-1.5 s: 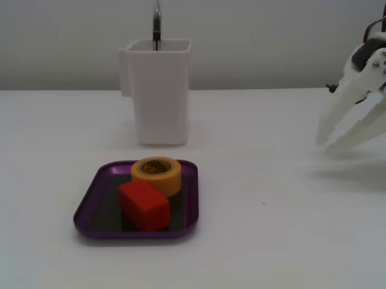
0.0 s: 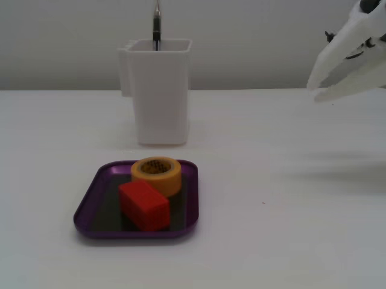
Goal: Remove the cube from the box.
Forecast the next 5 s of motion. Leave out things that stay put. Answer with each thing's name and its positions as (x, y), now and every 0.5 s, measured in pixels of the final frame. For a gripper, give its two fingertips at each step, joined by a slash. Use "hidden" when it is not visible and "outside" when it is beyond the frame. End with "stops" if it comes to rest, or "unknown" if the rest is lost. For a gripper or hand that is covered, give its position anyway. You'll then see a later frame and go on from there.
red block: (144, 205) (144, 205) (144, 205) (144, 205) (151, 205) (151, 187) (175, 87) (216, 54) (266, 118) (281, 153) (279, 159)
white robot gripper: (309, 89)/(315, 101) (269, 96)/(293, 107) (172, 146)/(215, 148) (119, 190)/(166, 189) (124, 210)/(172, 205) (128, 207)/(167, 205) (155, 99)/(190, 104) (197, 64)/(229, 72) (248, 131)/(280, 135) (265, 164)/(297, 167) (262, 166)/(295, 169)

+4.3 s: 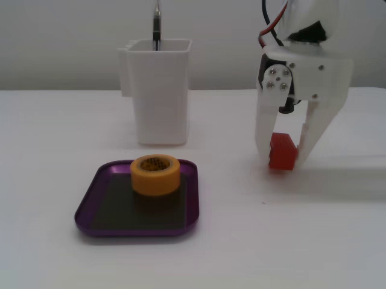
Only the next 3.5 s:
red block: (282, 151) (280, 157) (277, 159) (275, 159) stops
white robot gripper: (266, 164)/(298, 167) (263, 165)/(296, 168) (271, 161)/(303, 167) (287, 152)/(315, 163) (302, 144)/(328, 160) (312, 143)/(333, 158) (318, 146)/(334, 159) (325, 150)/(334, 159)

